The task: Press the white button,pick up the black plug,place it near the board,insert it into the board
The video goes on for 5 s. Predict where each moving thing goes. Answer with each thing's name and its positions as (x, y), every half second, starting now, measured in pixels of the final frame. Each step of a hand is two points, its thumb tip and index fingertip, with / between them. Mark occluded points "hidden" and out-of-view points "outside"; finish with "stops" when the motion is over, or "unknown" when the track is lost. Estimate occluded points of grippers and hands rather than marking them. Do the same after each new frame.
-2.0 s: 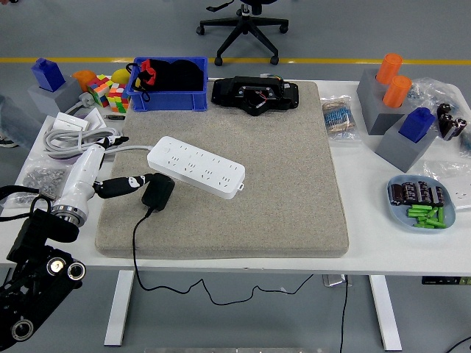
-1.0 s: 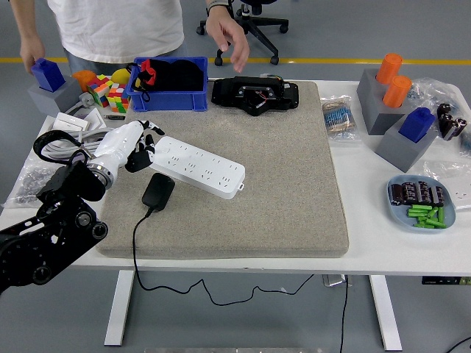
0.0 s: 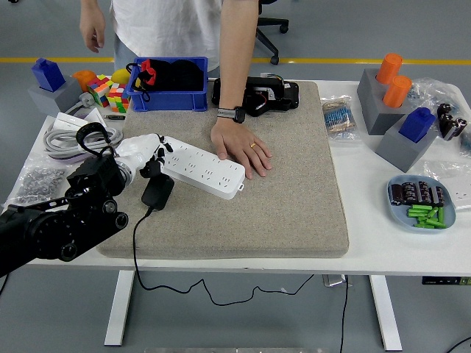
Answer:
white and black robot hand: (162, 162)/(172, 152) (163, 160)/(173, 149) (161, 160)/(170, 149) (160, 161)/(168, 150) (159, 158)/(168, 146) (160, 140)/(170, 125) (188, 165)/(173, 130) (167, 186)/(144, 146) (174, 211)/(146, 168) (178, 206)/(152, 168) (174, 205)/(152, 176)
human hand on the left: (102, 46)/(97, 52) (108, 49)/(104, 56) (111, 50)/(107, 57) (112, 51)/(108, 57) (112, 52)/(109, 58) (108, 56)/(107, 62) (94, 78)/(74, 82) stops

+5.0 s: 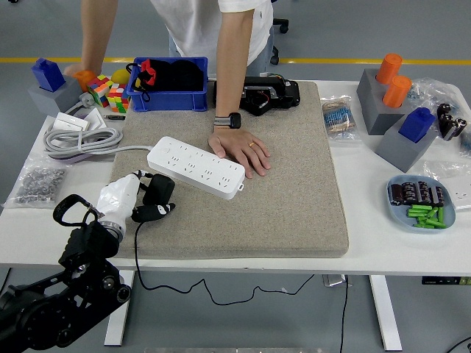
black plug: (159, 193) (158, 192) (158, 190) (159, 184) (159, 167) (164, 162) (162, 164) (164, 166) stops
white and black robot hand: (174, 205)/(152, 176) (173, 203)/(152, 178) (172, 200)/(153, 177) (172, 193)/(153, 170) (173, 177)/(152, 153) (176, 172)/(158, 147) (175, 173)/(156, 148) (177, 174)/(158, 150) stops

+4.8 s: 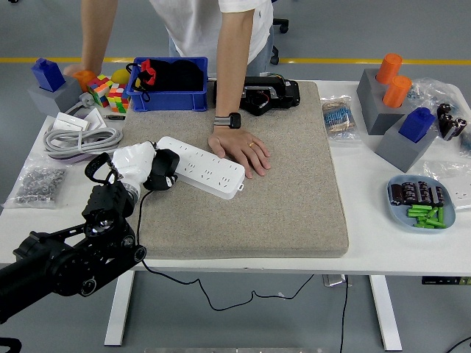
black plug: (163, 168) (167, 166) (165, 155) (167, 162) stops
white and black robot hand: (177, 176)/(158, 152) (180, 176)/(162, 150) (176, 165)/(161, 139) (178, 174)/(165, 145) (176, 176)/(164, 146) stops
human hand on the left: (97, 79)/(74, 84) (97, 79)/(74, 84) (97, 79)/(74, 84) (98, 58)/(91, 64) (128, 107)/(121, 115) (144, 135)/(135, 143) stops

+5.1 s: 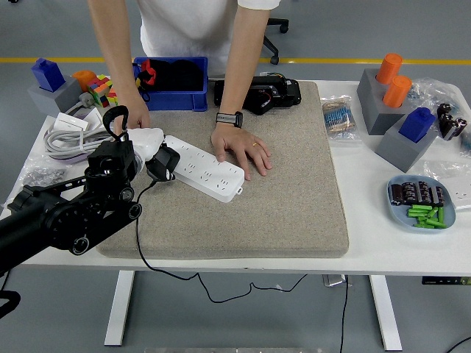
white and black robot hand: (174, 177)/(165, 145) (177, 174)/(168, 140) (176, 177)/(166, 144) (176, 179)/(166, 146) (177, 178)/(168, 145) (175, 176)/(166, 145) (176, 176)/(166, 146) (180, 177)/(166, 145) (189, 168)/(171, 128) (188, 160)/(170, 116) (170, 136)/(146, 96)
human hand on the left: (146, 134)/(137, 143) (147, 132)/(137, 141) (147, 133)/(137, 142) (147, 134)/(137, 143) (149, 134)/(138, 143) (149, 133)/(139, 142) (146, 130)/(132, 140) (147, 129)/(132, 139) (140, 107)/(125, 123) (107, 76)/(105, 90) (83, 51)/(73, 51)

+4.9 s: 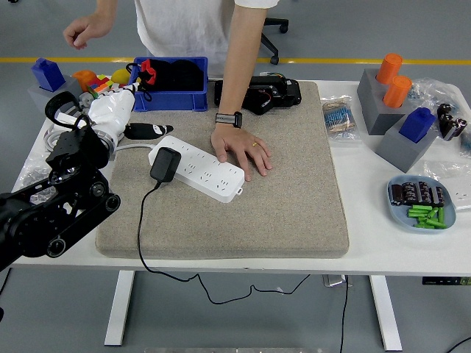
white and black robot hand: (173, 128)/(144, 87) (158, 168)/(152, 132) (172, 178)/(162, 144) (176, 183)/(163, 151) (176, 182)/(164, 151) (181, 179)/(170, 148) (186, 177)/(175, 145) (186, 172)/(176, 141) (182, 151)/(172, 122) (155, 108)/(138, 78) (118, 96)/(96, 72)
human hand on the left: (77, 45)/(70, 44) (107, 76)/(85, 78) (113, 79)/(90, 81) (115, 80)/(91, 82) (115, 80)/(91, 82) (115, 80)/(91, 82) (115, 80)/(91, 82) (114, 80)/(91, 82) (113, 68)/(93, 70) outside outside
human hand on the right: (222, 162)/(248, 181) (224, 160)/(248, 181) (224, 160)/(248, 181) (224, 160)/(248, 181) (224, 160)/(248, 181) (224, 160)/(248, 181) (223, 160)/(248, 181) (222, 160)/(247, 181) (223, 152)/(246, 172) (193, 70)/(203, 85) outside

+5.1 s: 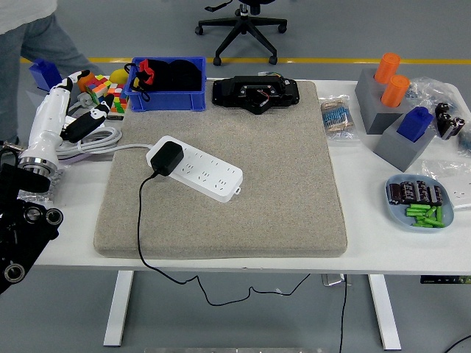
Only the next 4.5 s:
white and black robot hand: (112, 96)/(89, 72) (93, 89)/(68, 68) (84, 81)/(58, 60) (80, 81)/(53, 59) (80, 84)/(54, 63) (75, 82)/(51, 65) (77, 88)/(52, 74) (78, 84)/(54, 68) stops

